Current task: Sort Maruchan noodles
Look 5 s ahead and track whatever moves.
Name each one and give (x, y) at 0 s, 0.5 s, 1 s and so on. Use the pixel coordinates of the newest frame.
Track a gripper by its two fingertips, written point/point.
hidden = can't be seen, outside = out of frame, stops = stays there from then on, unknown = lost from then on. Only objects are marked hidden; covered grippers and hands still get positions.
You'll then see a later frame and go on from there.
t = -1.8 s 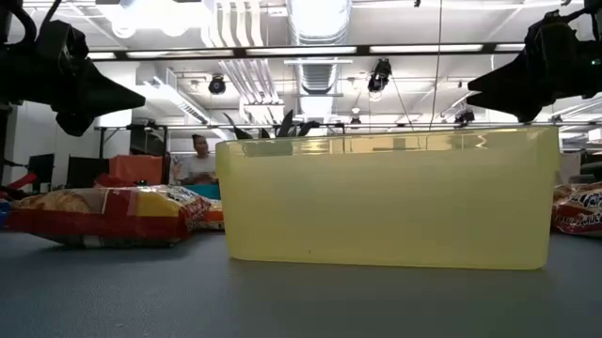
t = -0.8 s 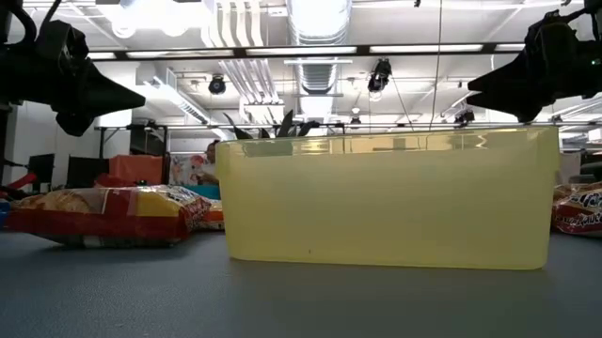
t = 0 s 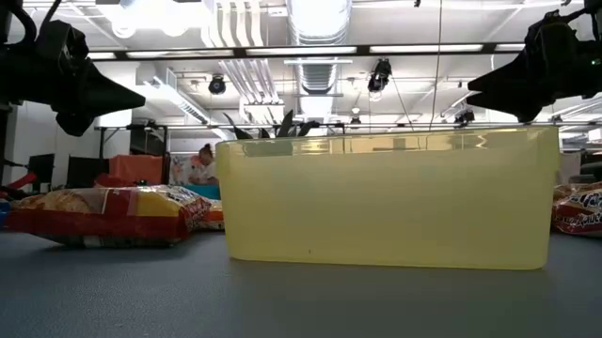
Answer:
robot's left gripper: (144, 103)/(144, 103) (144, 103)/(144, 103) (144, 103)/(144, 103) (144, 103)/(144, 103) (144, 103)/(144, 103) (144, 103)/(144, 103) (146, 62)/(146, 62) (146, 58)/(146, 58) (145, 55)/(145, 55) (152, 43)/(152, 43) (162, 39)/(162, 39)
robot's right gripper: (465, 104)/(463, 114) (465, 104)/(463, 114) (465, 104)/(463, 114) (465, 104)/(463, 114) (465, 104)/(463, 114) (465, 104)/(463, 114) (465, 104)/(463, 114) (464, 103)/(464, 115) (455, 68)/(459, 90) (431, 53)/(432, 76) (413, 38)/(415, 62)

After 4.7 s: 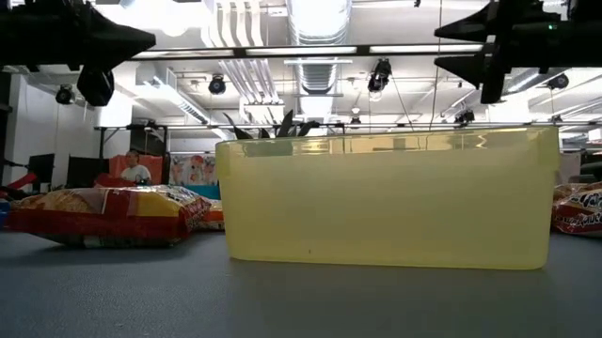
robot's left gripper: (156, 42)/(156, 42) (167, 36)/(167, 36) (190, 30)/(190, 30) (196, 38)/(196, 38) (196, 37)/(196, 37) (197, 38)/(197, 38) (202, 56)/(202, 56) (214, 55)/(214, 55) (234, 56)/(234, 56) (253, 70)/(253, 70) (264, 84)/(264, 84)
robot's right gripper: (426, 47)/(427, 70) (397, 37)/(400, 61) (351, 56)/(359, 75) (359, 91)/(369, 104) (384, 113)/(398, 123) (372, 102)/(390, 118) (395, 141)/(416, 156) (387, 148)/(409, 165) (390, 182)/(414, 194) (377, 189)/(400, 201) (366, 194)/(389, 206)

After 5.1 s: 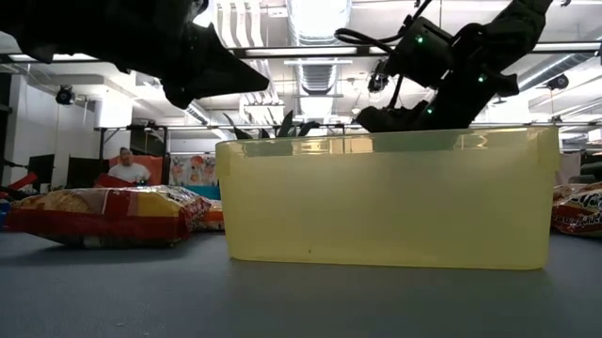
robot's left gripper: (264, 85)/(264, 85) (265, 84)/(265, 84) (268, 82)/(268, 82) (271, 88)/(271, 88) (270, 86)/(270, 86) (270, 85)/(270, 85) (265, 90)/(265, 90) (294, 175)/(294, 175) (292, 195)/(292, 195) (284, 210)/(284, 210) (274, 219)/(274, 219)
robot's right gripper: (366, 196)/(388, 208) (367, 200)/(389, 210) (365, 201)/(387, 210) (356, 199)/(376, 208) (341, 209)/(355, 216) (347, 203)/(347, 203) (352, 183)/(352, 183) (384, 150)/(384, 151) (369, 168)/(380, 177) (337, 192)/(358, 212) (310, 187)/(333, 218)

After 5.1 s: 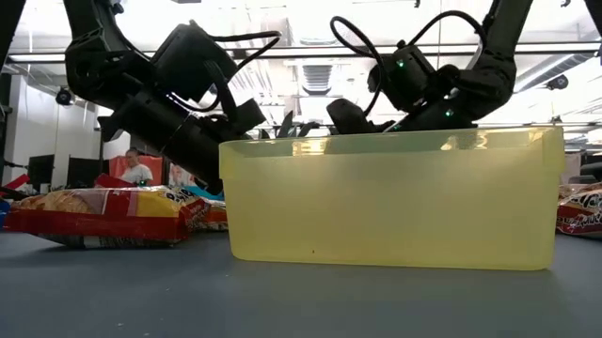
orange noodle packet: hidden hidden hidden (310, 120) (343, 88) (365, 114) hidden hidden hidden hidden hidden
robot's left gripper: (274, 218)/(274, 218) (277, 211)/(277, 211) (269, 123)/(269, 123) (230, 46)/(230, 46) (213, 12)/(213, 12) outside (225, 3)/(225, 3) (225, 10)/(225, 10) stops
robot's right gripper: (304, 182)/(326, 214) (308, 188)/(319, 205) (307, 172)/(313, 183) (310, 104)/(313, 117) (351, 83)/(356, 92) (368, 103)/(372, 104) (353, 150)/(354, 147) (350, 166)/(351, 163) (343, 173)/(345, 169) (343, 173)/(345, 169) (346, 172)/(349, 164)

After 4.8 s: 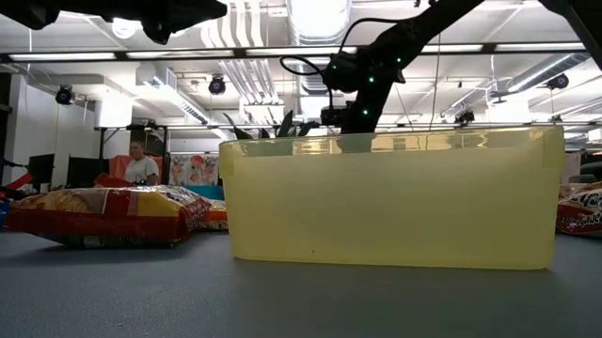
orange noodle packet: (120, 206) (120, 206) (120, 206) (120, 206) (120, 206) (120, 206) (120, 206) (120, 206) (129, 200) (144, 192) (156, 185)
robot's left gripper: (225, 12)/(225, 12) (225, 15)/(225, 15) (224, 43)/(224, 43) (203, 132)/(203, 132) (105, 185)/(106, 186) (91, 197)/(110, 205) (101, 204)/(120, 217) (100, 208)/(106, 214) (104, 195)/(104, 195) (165, 104)/(165, 104) (179, 101)/(179, 101)
robot's right gripper: (342, 173)/(345, 168) (350, 152)/(355, 146) (338, 82)/(339, 93) (379, 75)/(376, 88) (390, 66)/(386, 77) (392, 69)/(388, 79) stops

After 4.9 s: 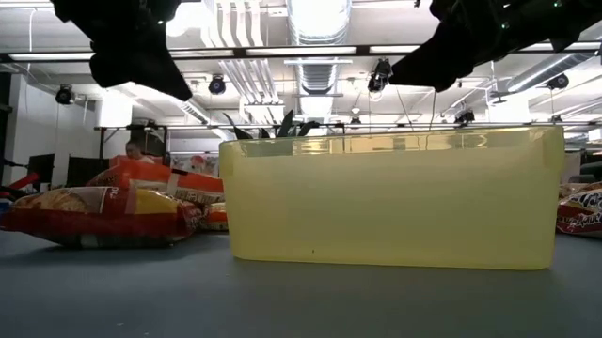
orange noodle packet: (156, 185) (156, 185) (156, 184) (157, 178) (158, 173) (160, 172) (166, 166) (183, 128) (269, 131) (356, 135) hidden
red and yellow noodle packet: (103, 217) (103, 217) (103, 217) (108, 216) (113, 216) (115, 216) (139, 217) stops
robot's left gripper: (187, 97)/(187, 97) (111, 125)/(111, 125) (112, 178)/(112, 178) (101, 206)/(101, 206) (108, 209)/(108, 209) (113, 205)/(113, 205) (114, 196)/(114, 196) (143, 61)/(143, 61) (169, 9)/(169, 9) (175, 23)/(175, 23) (178, 25)/(178, 25)
robot's right gripper: (391, 71)/(388, 81) (371, 90)/(377, 112) (298, 104)/(308, 132) (255, 126)/(270, 154) (187, 119)/(214, 163) (161, 142)/(187, 178) (168, 146)/(177, 159) (207, 91)/(214, 104) (328, 64)/(332, 69) (356, 126)/(361, 128) (344, 166)/(349, 166)

